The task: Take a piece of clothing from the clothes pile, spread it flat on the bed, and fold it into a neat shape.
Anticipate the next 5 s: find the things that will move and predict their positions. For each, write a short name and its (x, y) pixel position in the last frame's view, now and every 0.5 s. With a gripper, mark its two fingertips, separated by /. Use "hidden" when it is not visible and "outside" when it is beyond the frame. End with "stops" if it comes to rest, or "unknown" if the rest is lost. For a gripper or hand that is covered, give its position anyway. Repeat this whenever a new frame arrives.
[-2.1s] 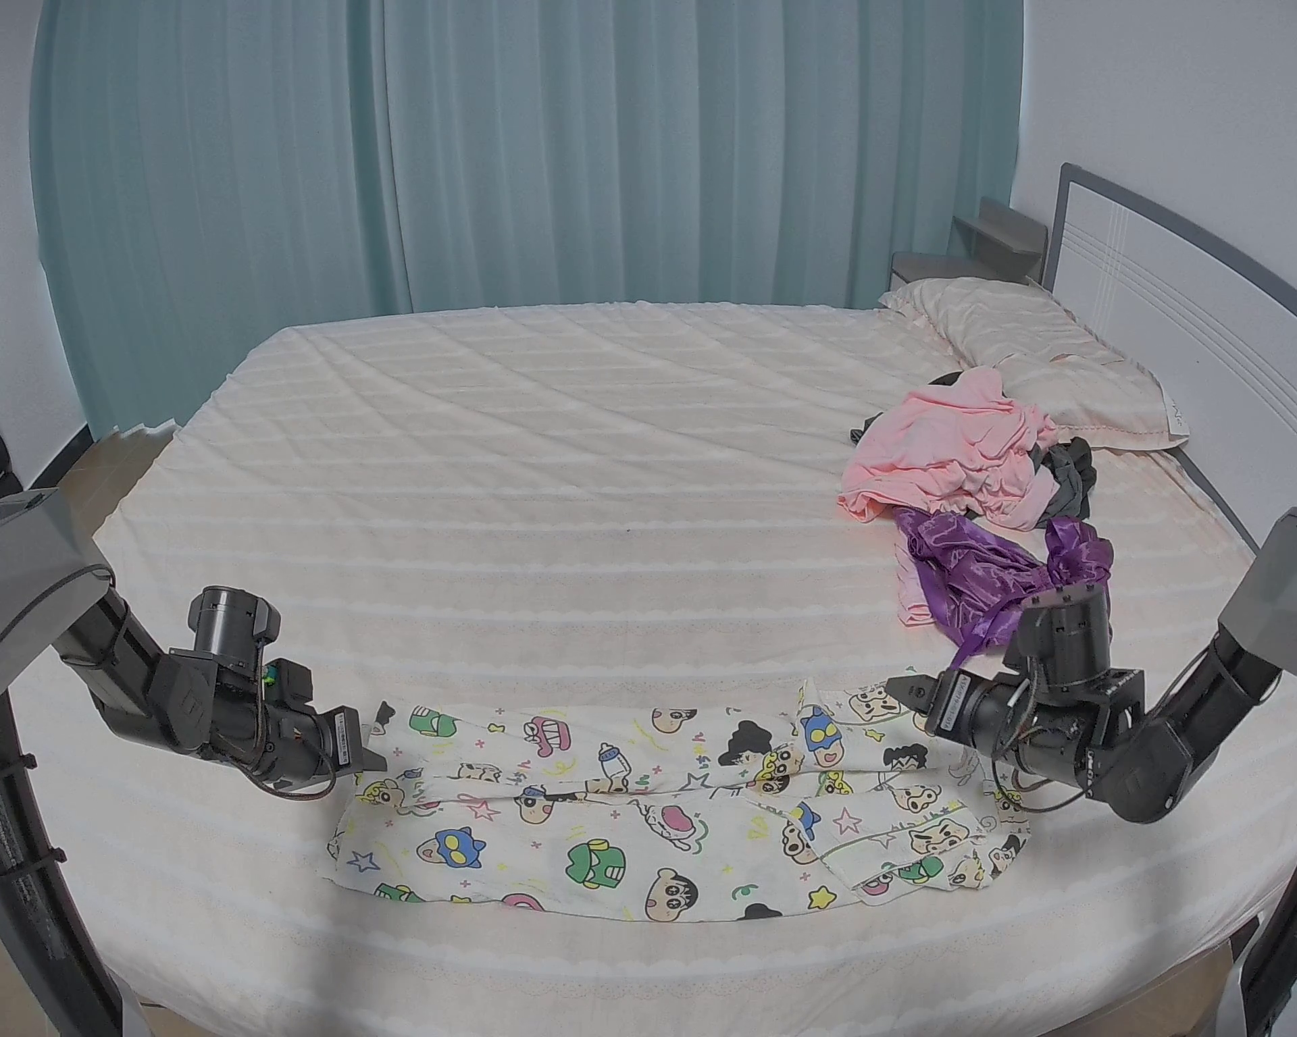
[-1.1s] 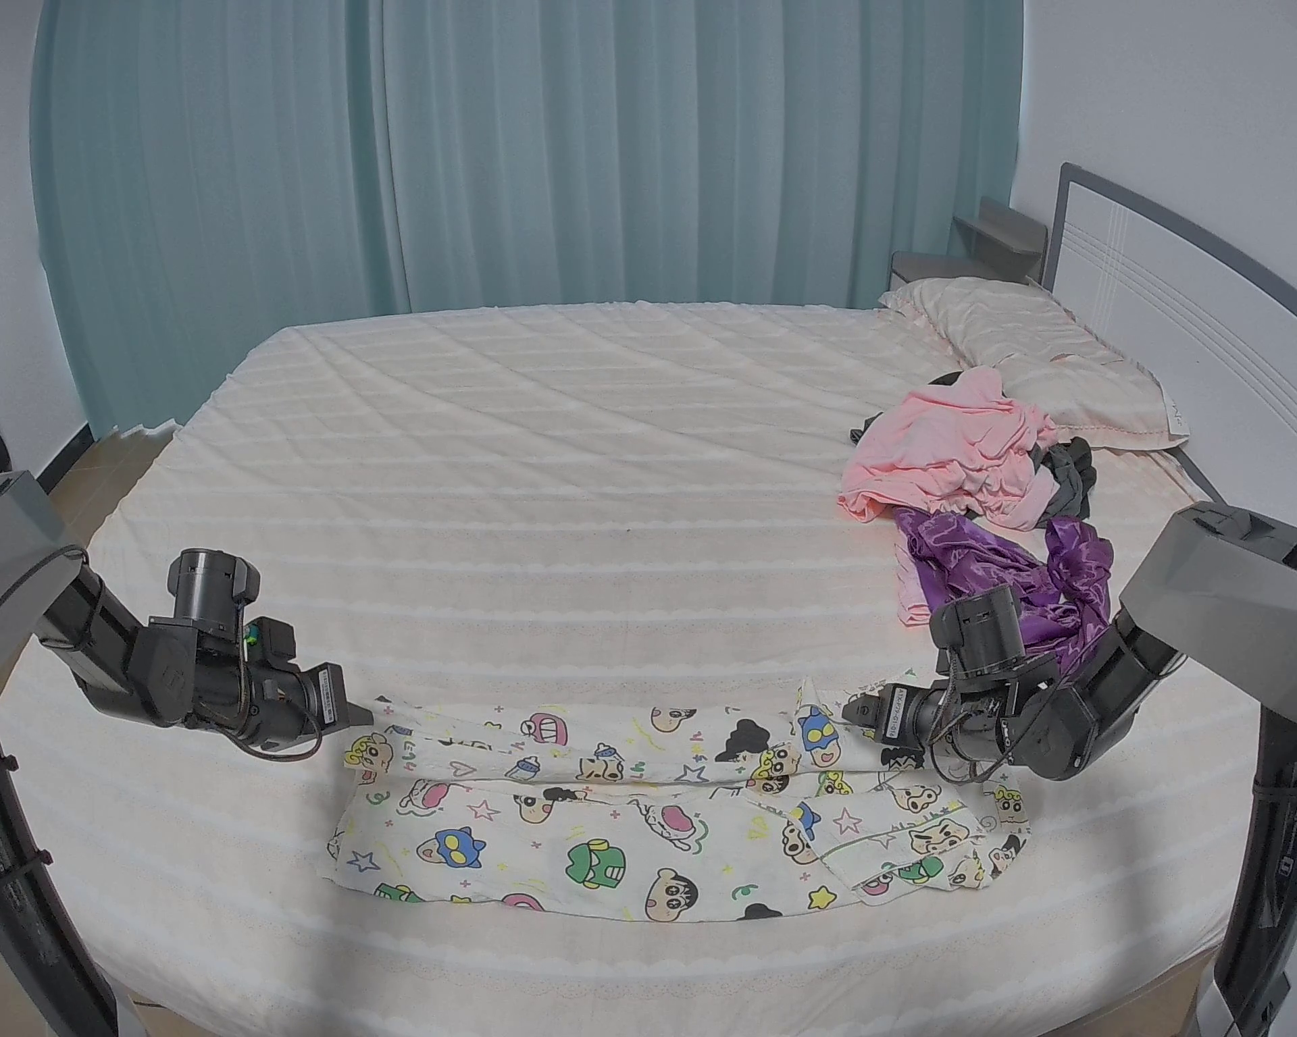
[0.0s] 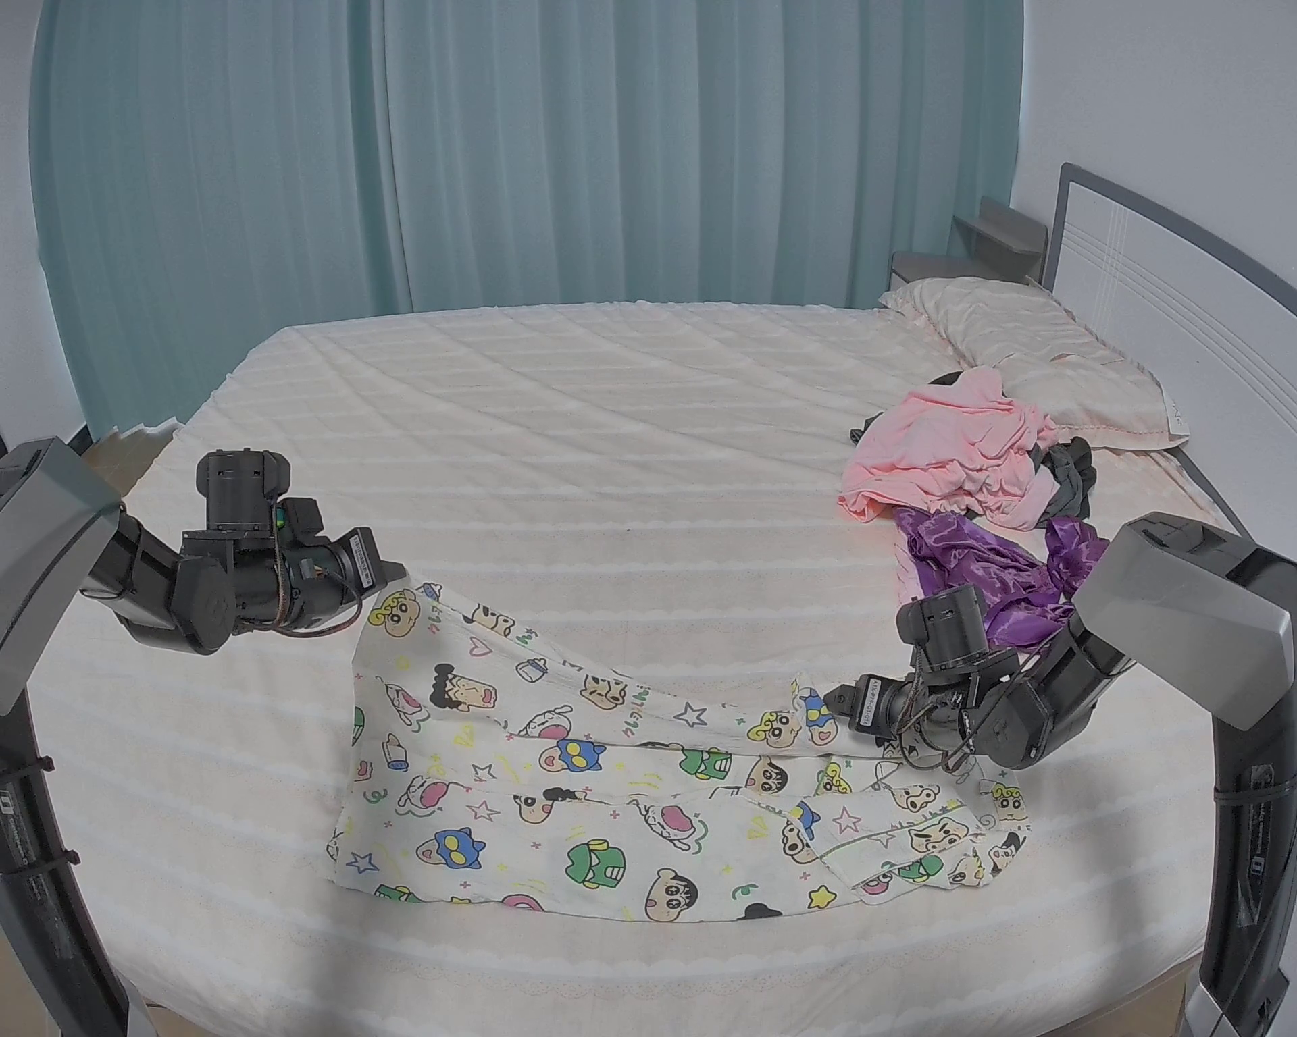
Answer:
white cartoon-print garment: (659, 770) (667, 786) (671, 791) (675, 796) (675, 796) (674, 793) (673, 781) (672, 778) stops
robot's left gripper: (399, 574)/(402, 573) (370, 632)/(372, 631) (360, 668)/(363, 666) (360, 675)/(363, 673) (359, 673)/(361, 671) (358, 670)/(361, 668) (359, 625)/(361, 624) (370, 600)/(373, 598) (371, 605)/(374, 603) (369, 608)/(372, 606) (366, 597)/(369, 596)
robot's right gripper: (829, 700)/(909, 718) (833, 699)/(912, 719) (875, 665)/(948, 705) (905, 697)/(969, 756) (881, 702)/(943, 763) (913, 737)/(915, 740) (934, 685)/(937, 688) (934, 693)/(937, 697) (895, 674)/(956, 739) (902, 645)/(962, 714) (931, 689)/(934, 692)

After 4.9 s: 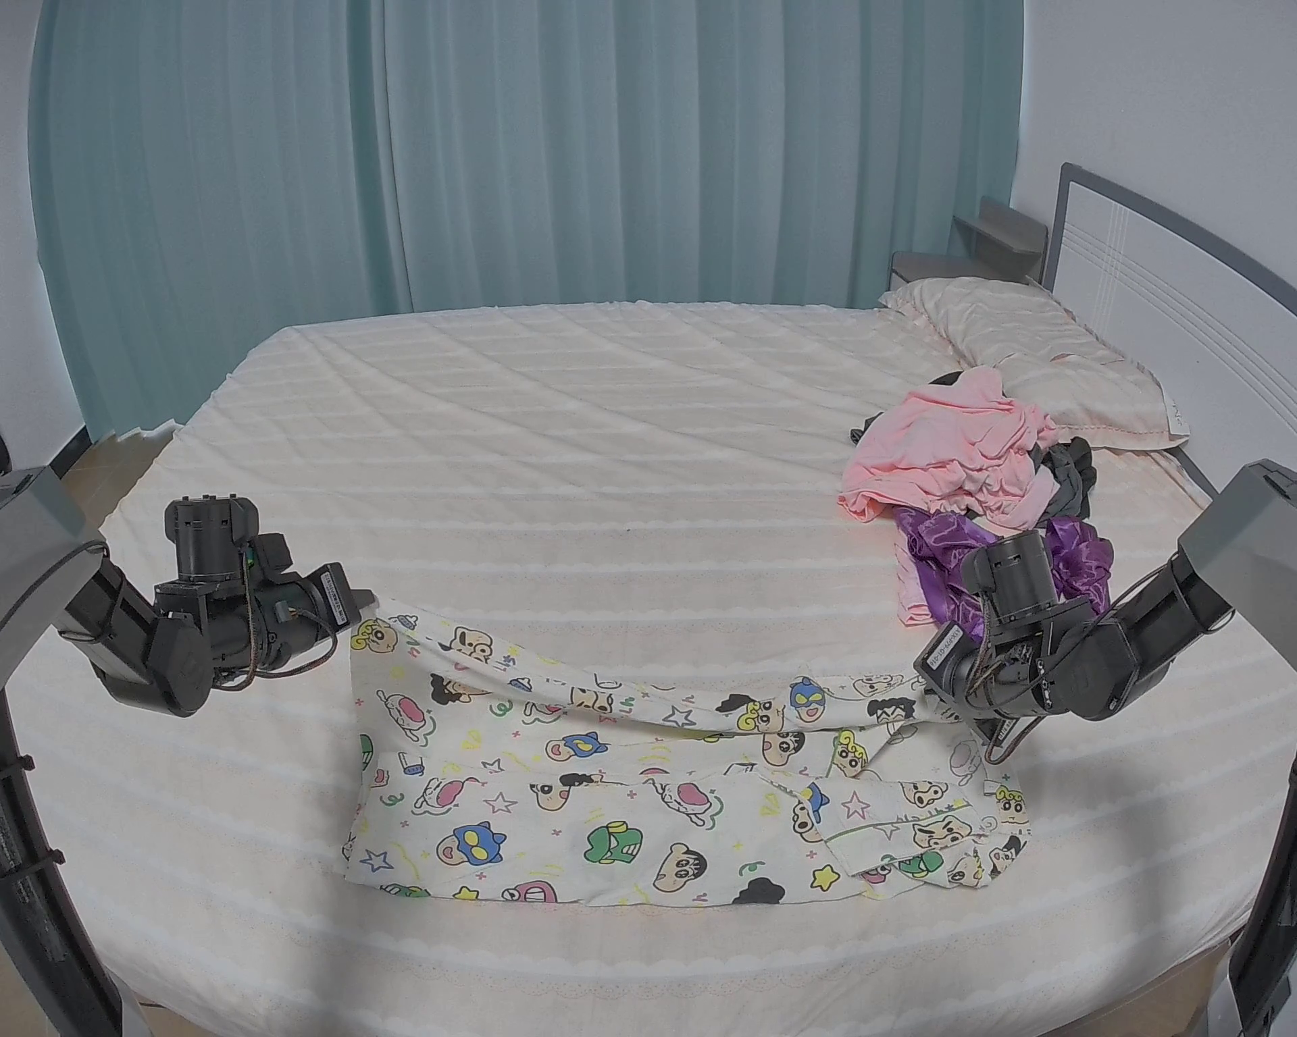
white cartoon-print garment: (669, 774) (667, 762) (670, 753) (676, 769) (681, 788) stops
robot's left gripper: (367, 600)/(370, 599) (364, 581)/(366, 580) (364, 575)/(367, 573) (356, 620)/(359, 619) (353, 675)/(356, 674) (356, 731)/(369, 727) (303, 749)/(368, 718) (303, 750)/(353, 692) (334, 759)/(390, 704) (361, 781)/(411, 739) (379, 753)/(382, 751)
robot's right gripper: (930, 687)/(933, 690) (948, 644)/(951, 648) (951, 608)/(954, 611) (966, 650)/(969, 653) (966, 723)/(969, 726) (966, 758)/(969, 761) (943, 704)/(1010, 765) (874, 689)/(946, 747) (880, 723)/(949, 776) stops

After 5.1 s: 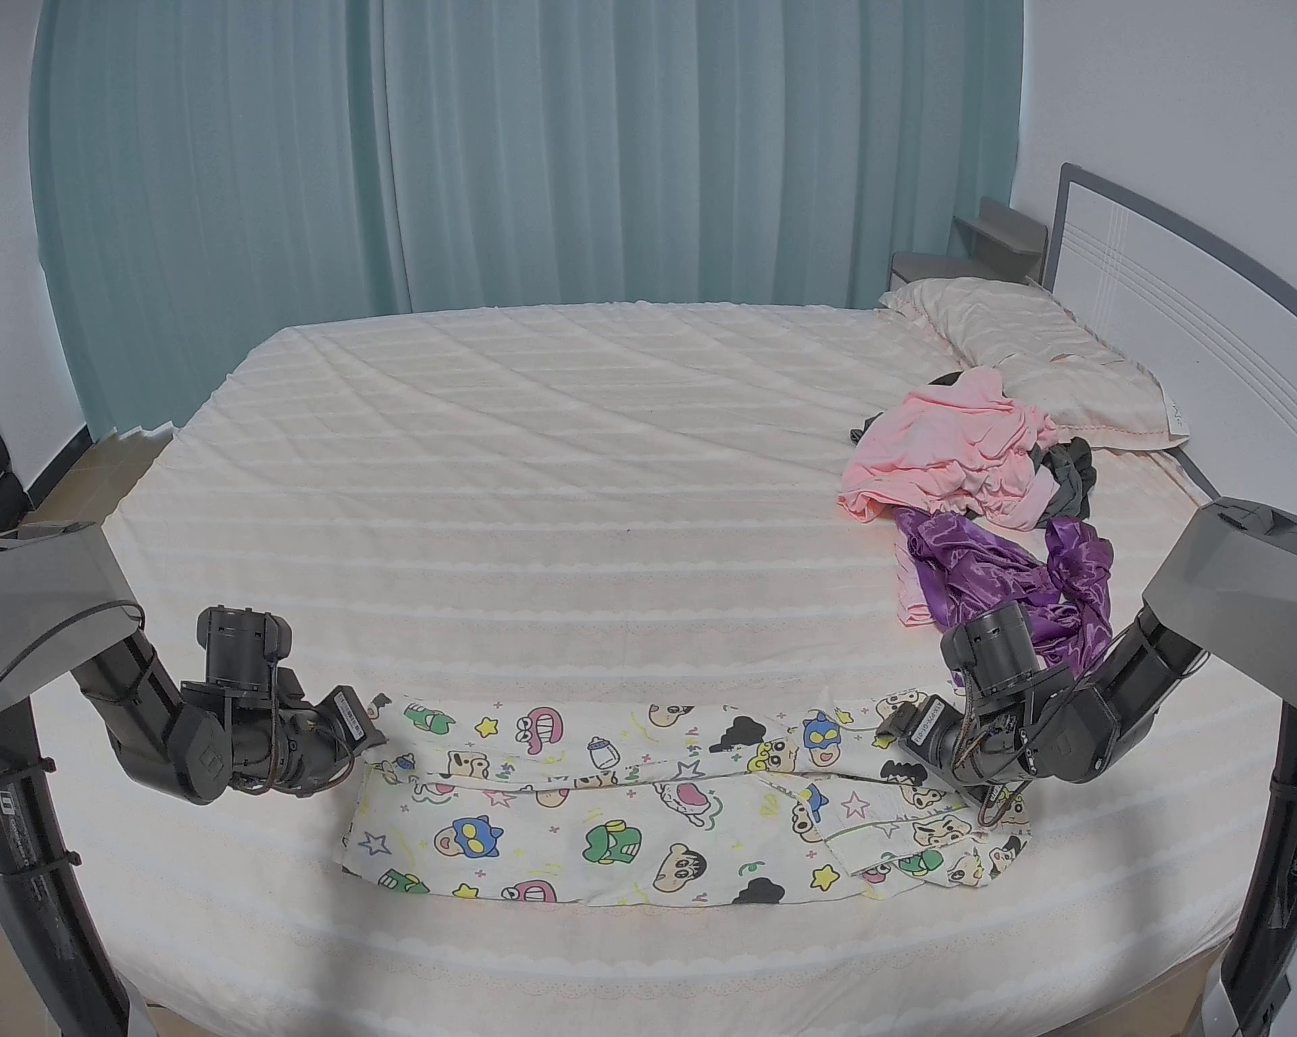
robot's left gripper: (378, 742)/(381, 740) (375, 716)/(378, 713) (349, 755)/(410, 705) (352, 767)/(413, 718) (371, 744)/(373, 742) (360, 689)/(362, 687) (356, 716)/(359, 714) (354, 749)/(358, 747) (316, 777)/(379, 731) (340, 776)/(416, 762) (366, 791)/(442, 779)
robot's right gripper: (885, 731)/(953, 784) (883, 732)/(951, 784) (884, 732)/(952, 785) (884, 731)/(952, 784) (884, 730)/(953, 783) (885, 728)/(953, 781) (887, 728)/(956, 781) (890, 729)/(959, 782) (921, 712)/(988, 769) (969, 745)/(1034, 798) (971, 759)/(1037, 811)

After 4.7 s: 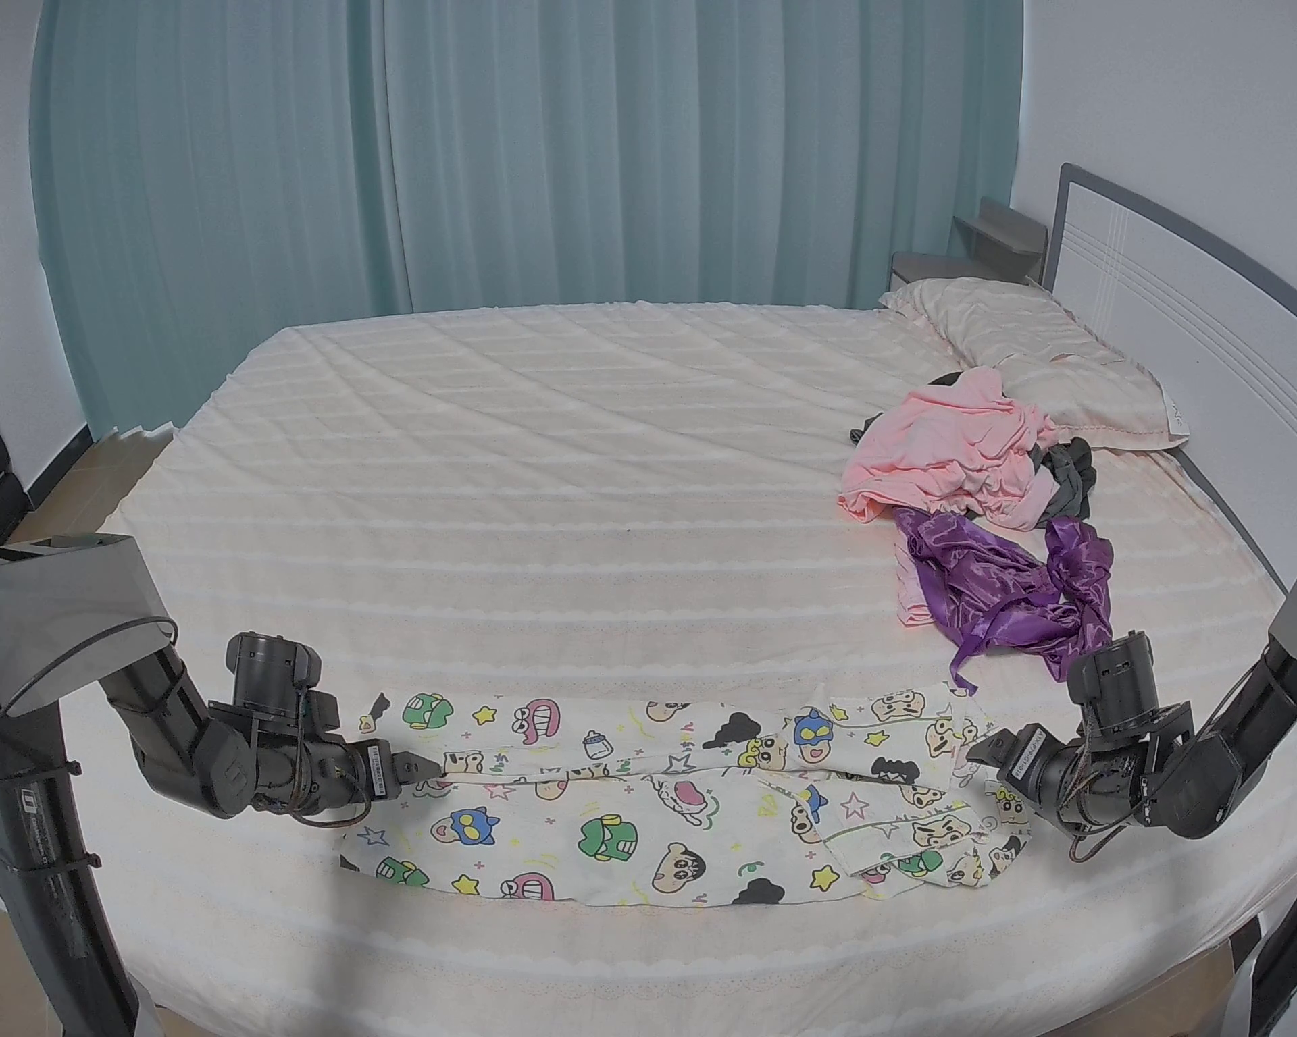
white cartoon-print garment: (683, 794) (682, 794) (674, 794) (625, 795) (533, 794) (507, 792) (563, 790) (618, 792) (641, 796) stops
robot's left gripper: (359, 783)/(435, 771) (389, 788)/(425, 780) (394, 775)/(399, 774) (327, 754)/(331, 753) (211, 714)/(215, 712) (206, 674)/(209, 672) (381, 703)/(387, 702) (613, 742)/(621, 742) (690, 706)/(697, 706) (691, 714)/(766, 703) (626, 754)/(758, 731)

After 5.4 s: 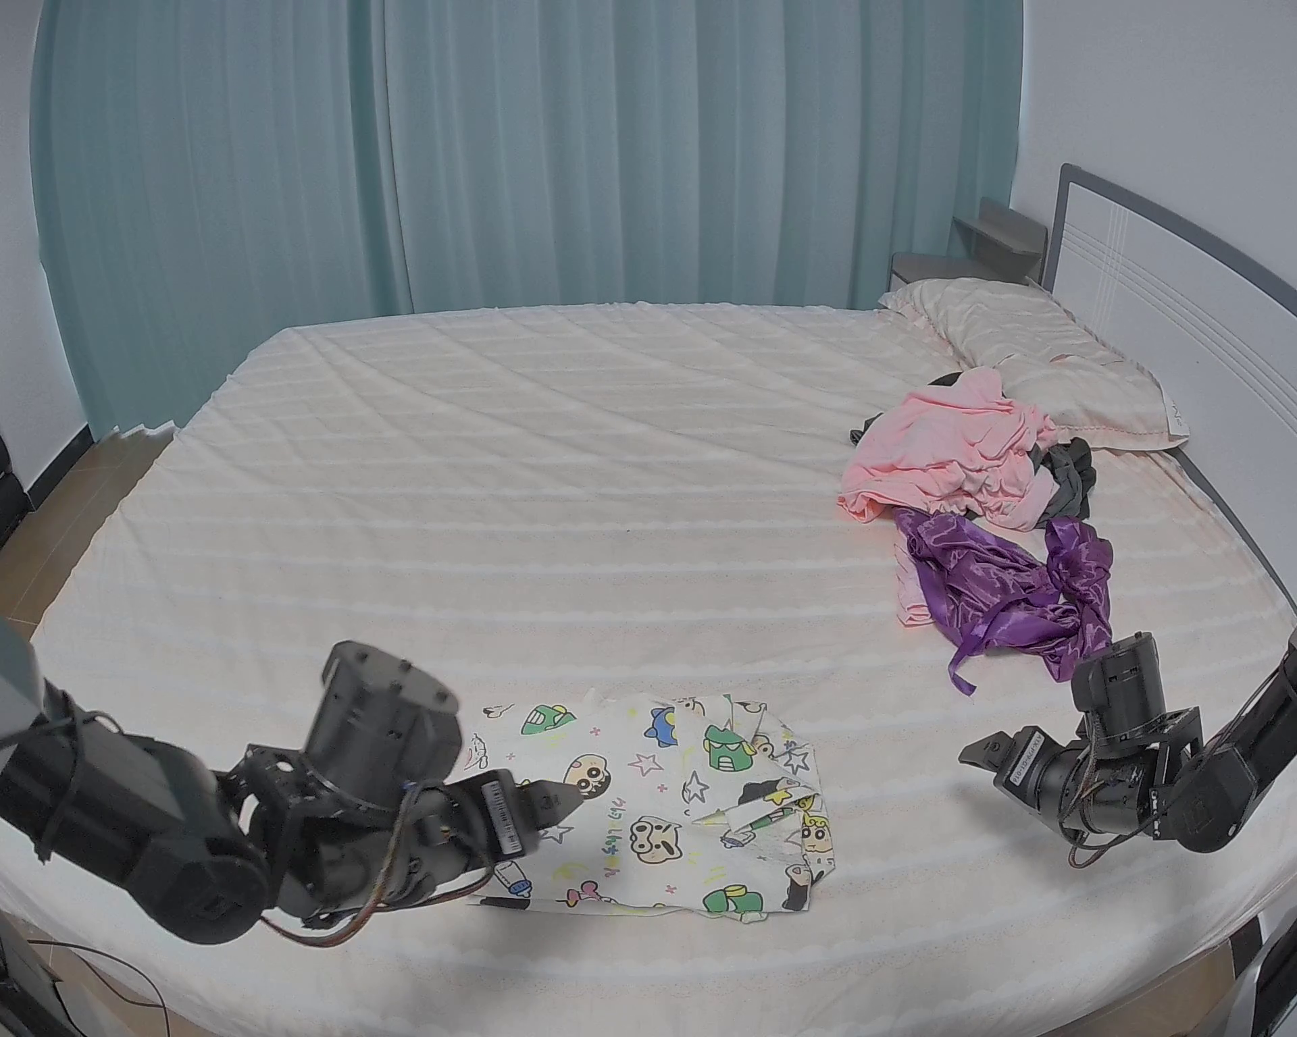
white cartoon-print garment: (642, 804) (640, 787) (638, 772) (652, 768) (712, 772) (732, 776) stops
robot's left gripper: (467, 828)/(579, 795) (414, 890)/(501, 842) (423, 910)/(504, 864) (396, 913)/(466, 858) (399, 899)/(462, 839) (411, 901)/(473, 841) stops
robot's right gripper: (967, 755)/(1034, 807) (959, 763)/(1028, 813) (951, 769)/(1021, 817) (946, 760)/(1016, 810) (876, 726)/(937, 790) (776, 721)/(847, 774) (783, 742)/(860, 786) (777, 738)/(855, 783) (840, 646)/(899, 703) (871, 633)/(928, 689) (847, 639)/(918, 671)

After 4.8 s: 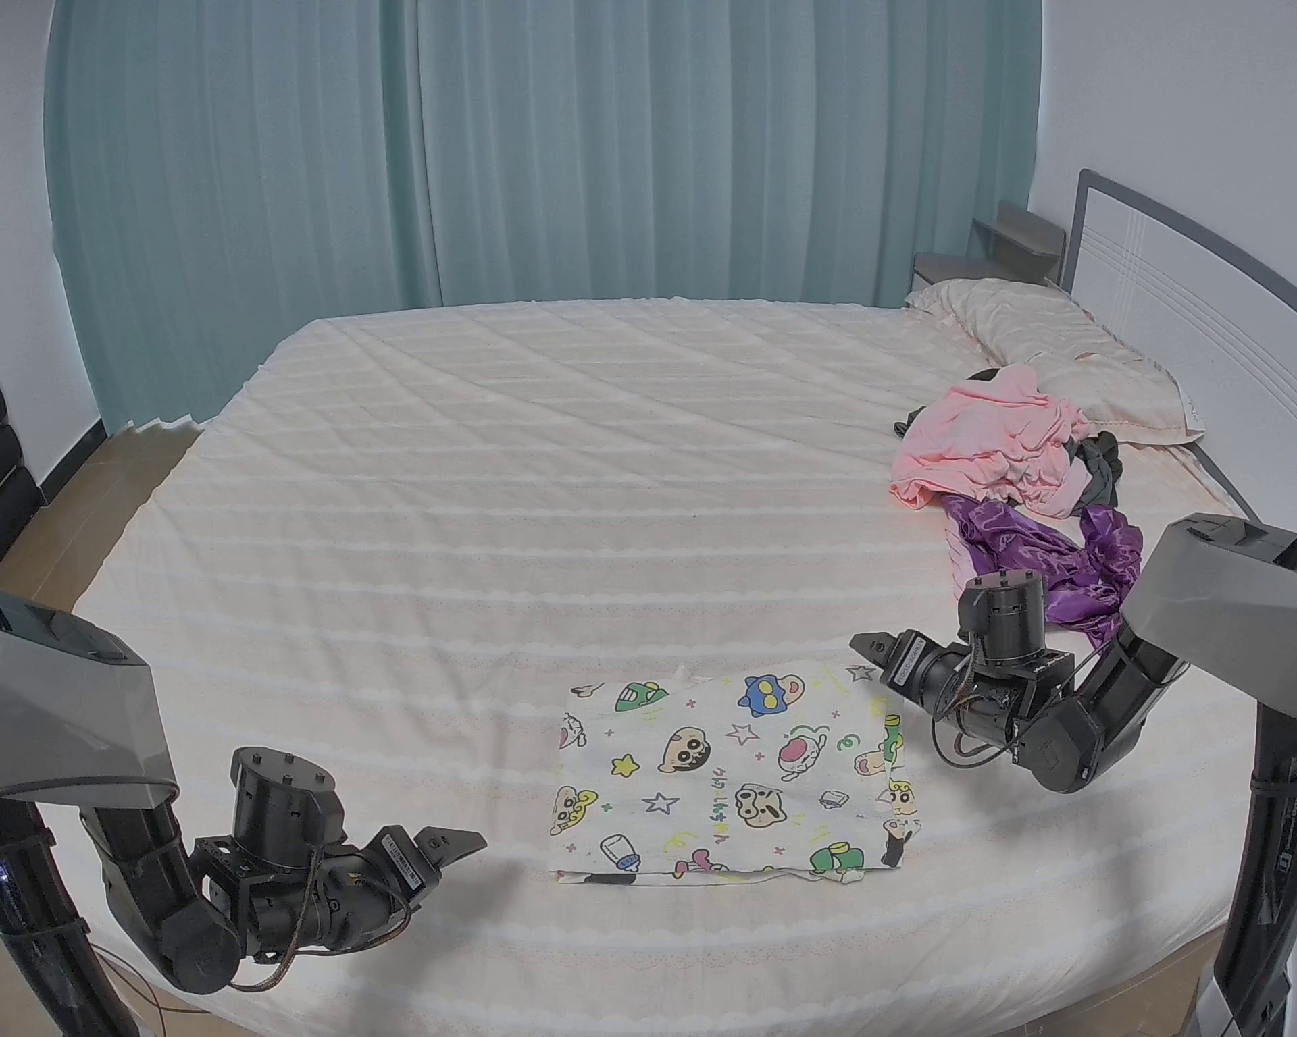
robot's right gripper: (860, 641)/(927, 683) (828, 648)/(902, 670) (865, 660)/(868, 661) (888, 645)/(891, 646) (887, 637)/(922, 651) (896, 717)/(966, 752) (850, 794)/(926, 823) (877, 822)/(881, 824) (902, 824)/(906, 826) (910, 839)/(923, 843) (880, 744)/(953, 776)

